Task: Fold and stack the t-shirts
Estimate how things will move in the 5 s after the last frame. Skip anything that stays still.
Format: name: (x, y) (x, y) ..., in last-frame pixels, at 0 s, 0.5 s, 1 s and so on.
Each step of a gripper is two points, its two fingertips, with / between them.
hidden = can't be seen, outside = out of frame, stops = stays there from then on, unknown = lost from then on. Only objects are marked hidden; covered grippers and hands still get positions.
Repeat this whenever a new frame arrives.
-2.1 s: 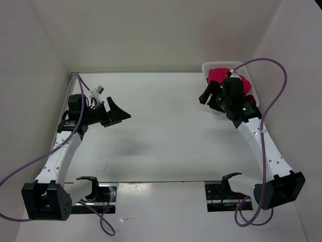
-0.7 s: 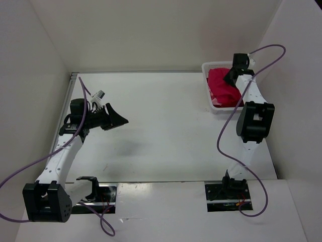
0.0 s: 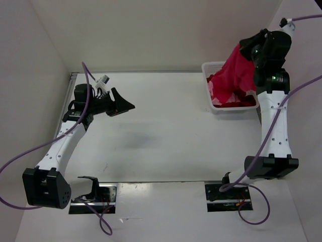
crimson t-shirt: (233, 75) (173, 78) (146, 138) (145, 141) (144, 141) (143, 141) (142, 122) (142, 116) (142, 120) (143, 109) (143, 111)
robot's left gripper: (128, 109)/(134, 106) (114, 95)/(119, 89) (103, 99)/(110, 93) (106, 137)/(115, 128) (112, 145)/(117, 140) (118, 135)/(118, 135) (110, 95)/(110, 95) (82, 70)/(82, 70) (108, 96)/(108, 96) (106, 73)/(106, 73) (71, 55)/(71, 55)
robot's right gripper: (240, 40)/(240, 40) (202, 11)/(202, 11) (183, 96)/(186, 99) (162, 127)/(163, 127) (149, 130)/(155, 130) (149, 125)/(150, 125) (157, 105)/(157, 105) (189, 96)/(189, 96) (180, 118)/(180, 118) (188, 106)/(188, 106) (196, 93)/(196, 93)

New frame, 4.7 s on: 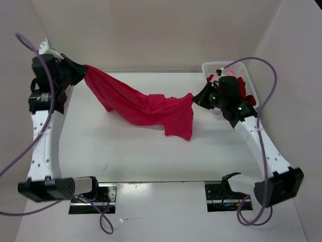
crimson t-shirt: (144, 104) (142, 117) (141, 122) (140, 118) (140, 118) (140, 117) (140, 115) (138, 115) (137, 115) (144, 97) (144, 96)
robot's left gripper: (87, 67)/(87, 67) (87, 65)/(87, 65) (106, 71)/(113, 66) (95, 114)/(96, 113) (95, 143)/(98, 136) (96, 144)/(97, 141) (89, 119)/(89, 119) (92, 116)/(92, 116) (96, 120)/(96, 120) (94, 77)/(94, 77) (49, 33)/(49, 33)
robot's right gripper: (192, 99)/(192, 99) (191, 96)/(191, 96) (186, 99)/(186, 99) (191, 111)/(191, 111) (187, 125)/(188, 125) (186, 126)/(187, 126) (188, 135)/(193, 138) (180, 150)/(185, 152) (181, 151)/(181, 151) (189, 82)/(189, 82) (227, 32)/(227, 32)

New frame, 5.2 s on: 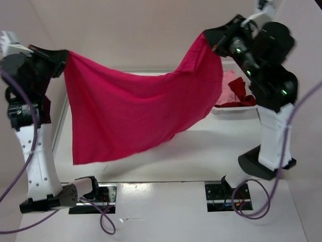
crimson t-shirt: (141, 104) (141, 93) (142, 82) (147, 98) (148, 108) (148, 107) (147, 105) (147, 104) (145, 104) (139, 105) (139, 105)
robot's left gripper: (67, 50)/(67, 50) (84, 61)/(84, 61) (70, 45)/(70, 45) (89, 118)/(89, 118) (91, 130)/(91, 130) (93, 122)/(93, 122) (92, 121)/(93, 118) (87, 125)/(88, 122) (94, 132)/(94, 132) (82, 131)/(82, 131) (85, 129)/(85, 129)
robot's right gripper: (204, 31)/(204, 31) (189, 40)/(189, 40) (214, 31)/(214, 31) (200, 134)/(200, 134) (197, 138)/(197, 138) (192, 109)/(192, 109) (187, 97)/(188, 97) (193, 107)/(193, 107) (194, 119)/(196, 120) (188, 118)/(193, 120) (182, 120)/(184, 121)

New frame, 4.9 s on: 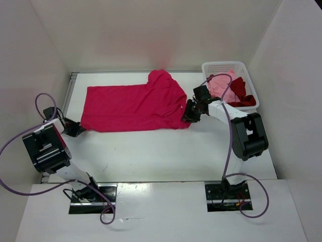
crimson t-shirt: (139, 105) (139, 105) (139, 105) (139, 105) (140, 106) (141, 108) (142, 109) (143, 111) (145, 117) stops
robot's left gripper: (85, 129)/(85, 129) (86, 129)/(86, 129) (84, 131)/(85, 130) (95, 119)/(98, 116) (127, 123)/(128, 123) (124, 132)/(125, 131) (127, 129)/(129, 127) (135, 131)/(136, 129) (135, 143)/(137, 141) (134, 130)/(138, 127) (134, 132)/(137, 130)
robot's right gripper: (182, 120)/(185, 121) (184, 115)/(184, 115) (187, 116)/(187, 116) (189, 113)/(189, 113) (181, 126)/(181, 126) (185, 137)/(185, 137) (184, 126)/(184, 126) (181, 130)/(181, 130) (187, 139)/(188, 140) (172, 128)/(174, 129) (165, 131)/(170, 133)

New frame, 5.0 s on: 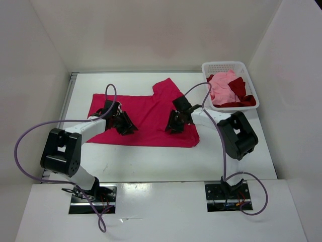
crimson t-shirt: (145, 117) (145, 117) (145, 117) (145, 118) (145, 119) (145, 127) stops
robot's left gripper: (134, 132)/(137, 130) (134, 132)/(137, 129) (131, 132)/(135, 129) (133, 132)/(134, 131) (136, 140)/(137, 139) (125, 136)/(128, 133) (108, 144)/(109, 141) (104, 148)/(105, 145) (94, 123)/(95, 121) (89, 105)/(92, 101) (90, 108)/(93, 104)
robot's right gripper: (165, 131)/(170, 133) (163, 124)/(163, 124) (161, 116)/(165, 117) (156, 134)/(156, 134) (150, 144)/(150, 144) (155, 149)/(156, 149) (182, 131)/(182, 131) (188, 143)/(188, 143) (180, 120)/(181, 120) (173, 122)/(173, 122) (171, 121)/(171, 121)

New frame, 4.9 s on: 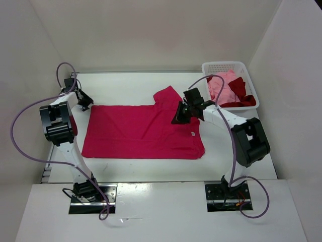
crimson t-shirt: (145, 129) (145, 129) (145, 129) (145, 129) (145, 129) (145, 129) (145, 133) (144, 137) stops
robot's left gripper: (89, 108)/(92, 104) (92, 106)/(92, 106) (93, 105)/(93, 105) (93, 105)/(93, 105) (93, 104)/(93, 104) (95, 103)/(95, 103) (92, 104)/(92, 104) (89, 116)/(89, 116) (88, 126)/(89, 125) (98, 119)/(100, 116) (105, 123)/(107, 120)
robot's right gripper: (172, 122)/(172, 122) (167, 102)/(171, 103) (168, 84)/(174, 85) (170, 88)/(174, 89) (168, 88)/(173, 89) (170, 88)/(170, 88) (181, 97)/(181, 97) (191, 125)/(191, 125) (192, 143)/(193, 143) (176, 133)/(177, 133) (162, 134)/(171, 133)

